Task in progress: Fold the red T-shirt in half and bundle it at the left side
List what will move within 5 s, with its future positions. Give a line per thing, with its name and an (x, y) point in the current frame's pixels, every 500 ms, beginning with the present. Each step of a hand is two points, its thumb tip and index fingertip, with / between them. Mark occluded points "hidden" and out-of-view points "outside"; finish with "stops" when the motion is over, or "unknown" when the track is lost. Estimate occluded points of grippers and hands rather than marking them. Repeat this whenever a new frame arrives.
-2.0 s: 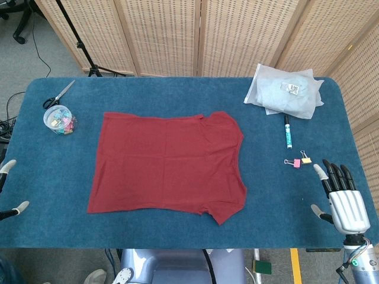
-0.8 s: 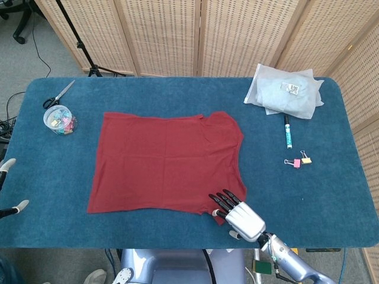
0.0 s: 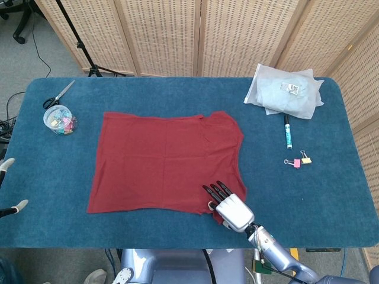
red T-shirt: (169, 164) (169, 164) (169, 164) (169, 164) (169, 164) (169, 164) (169, 164) (168, 164) (167, 169) (166, 184) (166, 198)
left robot hand: (27, 201)/(14, 159) (28, 201)/(15, 159) (41, 206)/(37, 165) (69, 209)/(71, 186) (85, 213)/(89, 199) (92, 213)/(95, 202) (93, 211)/(96, 204) (92, 211)/(94, 207) (87, 215)/(89, 211) (79, 229)/(82, 225) (76, 244)/(79, 241)
right robot hand: (223, 222)/(211, 209) (217, 212)/(211, 208) (215, 210)/(210, 207) (215, 210)/(211, 208) (216, 210)/(212, 208) (217, 210)/(212, 208) (218, 211)/(213, 208) (218, 214)/(213, 211) (219, 225)/(215, 224) (225, 245)/(221, 244) (229, 265)/(225, 264)

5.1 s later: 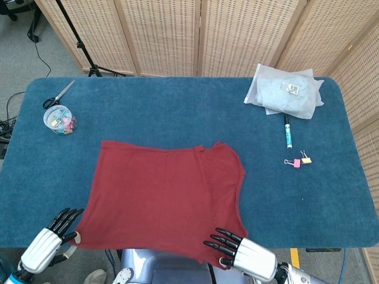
red T-shirt: (166, 200) (167, 210) (168, 213) (168, 207) (168, 192) (167, 183) (168, 180) stops
left robot hand: (75, 246)/(78, 243) (75, 257)/(78, 253) (76, 258)/(79, 255) (80, 239)/(82, 234) (83, 197)/(85, 193) (86, 171)/(87, 167) (90, 162)/(92, 153) (94, 160)/(97, 138) (95, 162)/(97, 135) (83, 171)/(84, 144) (76, 176)/(78, 147)
right robot hand: (230, 267)/(225, 266) (235, 279)/(229, 278) (237, 280)/(232, 279) (235, 254)/(229, 253) (230, 202)/(224, 201) (228, 169)/(223, 167) (229, 157)/(224, 155) (230, 152)/(226, 150) (236, 158)/(227, 122) (256, 172)/(248, 133) (280, 189)/(276, 149)

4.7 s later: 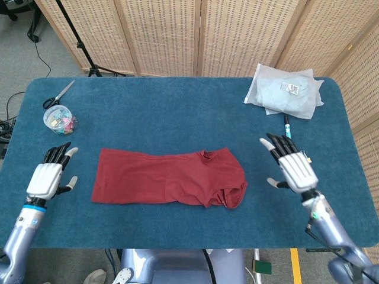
red T-shirt: (169, 178) (169, 178) (169, 178) (169, 178) (169, 178) (169, 178) (169, 178) (169, 178) (169, 178) (162, 175) (139, 170)
left robot hand: (76, 177)/(78, 149) (76, 175)/(78, 146) (87, 163)/(89, 140) (102, 155)/(105, 138) (109, 159)/(112, 145) (110, 163)/(113, 151) (110, 164)/(112, 154) (110, 161)/(111, 154) (109, 160)/(110, 154) (97, 157)/(99, 151) (70, 153)/(72, 147)
right robot hand: (268, 180)/(261, 140) (288, 195)/(286, 154) (297, 200)/(297, 159) stops

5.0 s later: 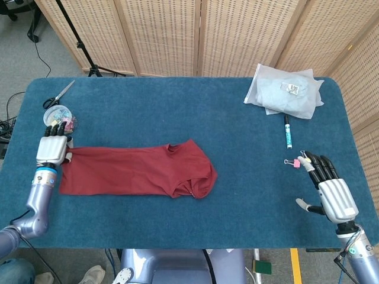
red T-shirt: (139, 170) (117, 167) (99, 165) (102, 164) (119, 164) (127, 164) stops
left robot hand: (70, 153)/(72, 147) (45, 151)/(45, 144) (26, 149)/(26, 142) (45, 146)/(46, 139) (90, 142)/(92, 134) (120, 141)/(123, 134) (135, 149)/(141, 126) (129, 150)/(134, 116) (113, 140)/(115, 117) (110, 138)/(112, 123) (114, 140)/(116, 130)

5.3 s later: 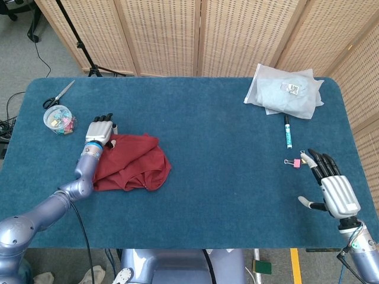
left robot hand: (114, 141)/(116, 134) (113, 141)/(114, 136) (115, 142)/(116, 137) (122, 147)/(124, 142) (133, 159)/(136, 153) (147, 174)/(153, 164) (153, 190)/(171, 157) (158, 186)/(175, 152) (141, 165)/(153, 130) (143, 157)/(156, 131) (143, 150)/(155, 126)

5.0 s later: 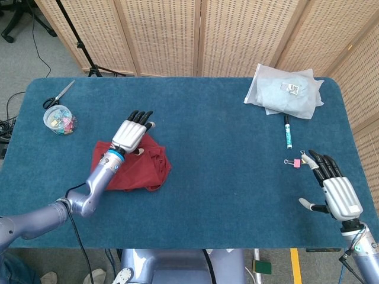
left robot hand: (143, 150)/(155, 126) (146, 153)/(157, 135) (152, 155)/(159, 143) (153, 154)/(158, 146) (153, 154)/(156, 150) (150, 151)/(152, 147) (149, 147)/(151, 143) (150, 146)/(153, 142) (151, 147)/(155, 143) (153, 150)/(172, 125) (157, 144)/(173, 114)

